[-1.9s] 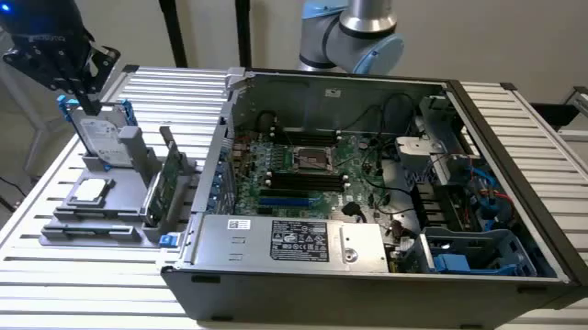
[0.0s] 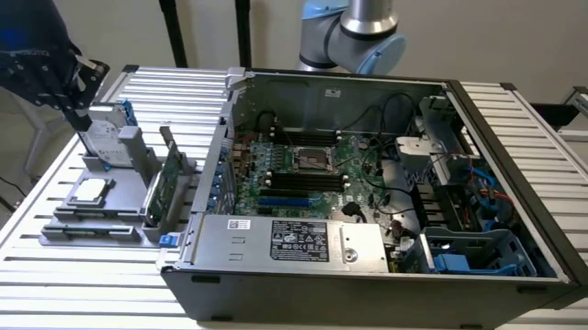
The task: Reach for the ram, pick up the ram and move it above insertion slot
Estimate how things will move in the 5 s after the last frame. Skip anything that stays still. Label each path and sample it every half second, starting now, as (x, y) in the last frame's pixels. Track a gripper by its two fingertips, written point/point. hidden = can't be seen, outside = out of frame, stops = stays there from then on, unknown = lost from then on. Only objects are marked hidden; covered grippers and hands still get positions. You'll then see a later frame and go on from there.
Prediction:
gripper: (93, 126)/(92, 126) (83, 137)/(83, 137) (73, 147)/(72, 147) (64, 154)/(63, 154) stops

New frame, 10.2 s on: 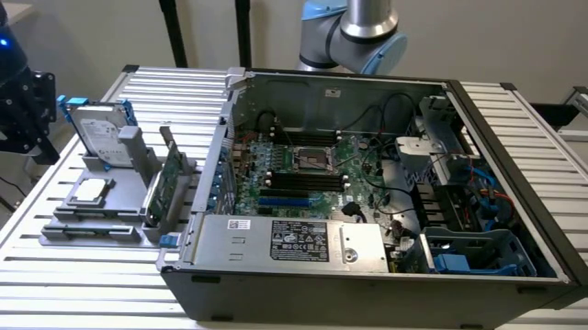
gripper: (58, 163)/(58, 163) (58, 164)/(58, 165) (55, 164)/(55, 165) (58, 160)/(52, 170) (59, 163)/(53, 176) (60, 168)/(54, 181) (61, 173)/(55, 186) (63, 177)/(57, 190) (67, 182)/(61, 194) (70, 186)/(65, 199) (72, 190)/(67, 203)

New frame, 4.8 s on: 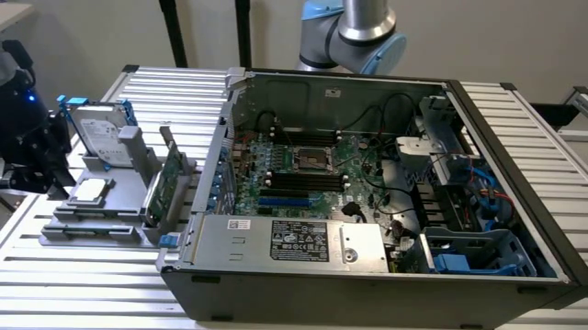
gripper: (72, 189)/(66, 201) (74, 193)/(69, 205) (77, 197)/(71, 209) (79, 201)/(74, 213) (81, 205)/(76, 217) (84, 209)/(79, 221) (86, 212)/(81, 225) (88, 216)/(84, 229) (90, 221)/(85, 233) (91, 225)/(87, 237) (93, 228)/(89, 240)

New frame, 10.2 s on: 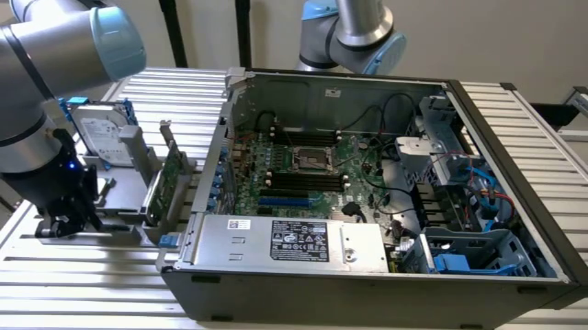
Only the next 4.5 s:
green RAM module: (86, 229) (82, 222) (77, 215) (72, 207) (71, 197) (71, 188) (71, 178) (72, 168) (77, 155) (88, 145)
gripper: (95, 232)/(94, 234) (91, 227)/(91, 229) (86, 219)/(85, 221) (81, 210)/(80, 212) (78, 201)/(77, 203) (81, 191)/(80, 193) (86, 180)/(85, 182) (92, 168)/(91, 170) (100, 155)/(99, 157) (115, 144)/(115, 146)

